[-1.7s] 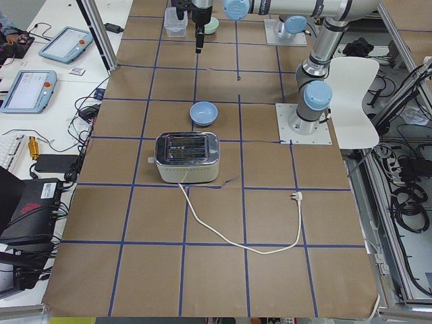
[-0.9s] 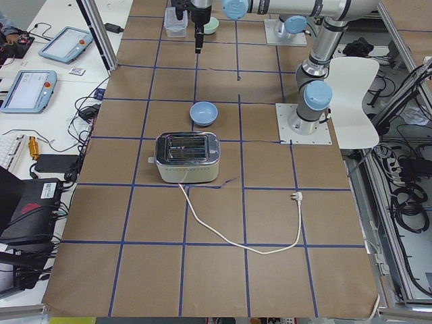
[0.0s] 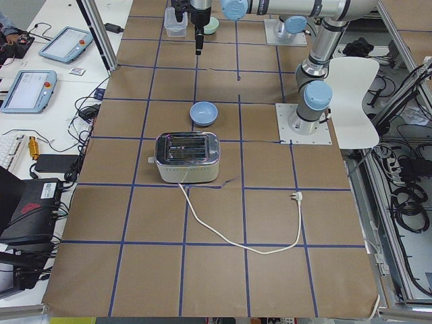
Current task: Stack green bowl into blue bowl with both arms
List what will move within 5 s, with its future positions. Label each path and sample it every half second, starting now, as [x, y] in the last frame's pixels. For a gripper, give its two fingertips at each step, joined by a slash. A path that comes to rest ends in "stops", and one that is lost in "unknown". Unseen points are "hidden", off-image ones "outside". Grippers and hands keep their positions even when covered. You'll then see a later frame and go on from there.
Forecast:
blue bowl: [203, 113] [203, 113] [203, 113] [203, 113] [203, 113] [203, 113] [203, 113] [203, 113] [202, 111] [200, 105] [198, 99]
robot's left gripper: [200, 56]/[199, 43] [200, 56]/[199, 43] [200, 56]/[199, 43] [199, 56]/[199, 44] [199, 56]/[199, 44] [200, 57]/[199, 44] [199, 71]/[199, 58] [202, 105]/[202, 91] [204, 127]/[205, 114] [206, 130]/[206, 122] [203, 120]/[203, 119]
robot's right gripper: outside outside outside outside outside outside outside outside outside [202, 9]/outside [201, 19]/[202, 10]

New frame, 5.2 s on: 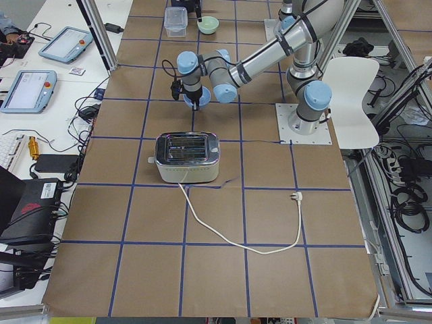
blue bowl: [197, 97] [198, 77] [201, 62] stops
green bowl: [208, 25] [208, 25] [208, 25] [207, 25] [206, 25] [205, 28] [203, 31] [203, 37] [204, 50] [204, 56] [204, 59]
robot's left gripper: [199, 111]/[199, 110] [199, 80]/[199, 80] [206, 72]/[206, 71] [208, 72]/[208, 71] [204, 70]/[202, 63] [192, 62]/[192, 52] [192, 58]/[193, 47] [197, 53]/[199, 40] stops
robot's right gripper: [203, 23]/[203, 14] [207, 32]/[206, 24] [209, 36]/[209, 27] [211, 36]/[210, 31] [208, 30]/[208, 30] [199, 23]/[199, 22] [199, 35]/[199, 34] [196, 53]/[197, 53] [198, 63]/[199, 63] [201, 66]/[201, 65] [197, 65]/[200, 60]

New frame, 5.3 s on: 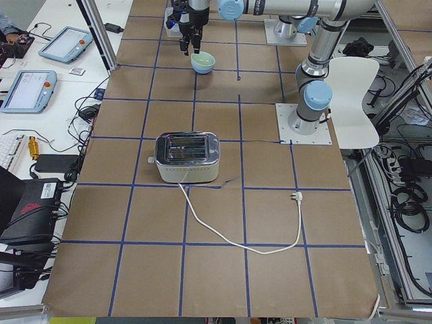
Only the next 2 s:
robot's right gripper: [190, 58]/[196, 48] [180, 25]/[187, 17] [184, 5]/outside outside outside

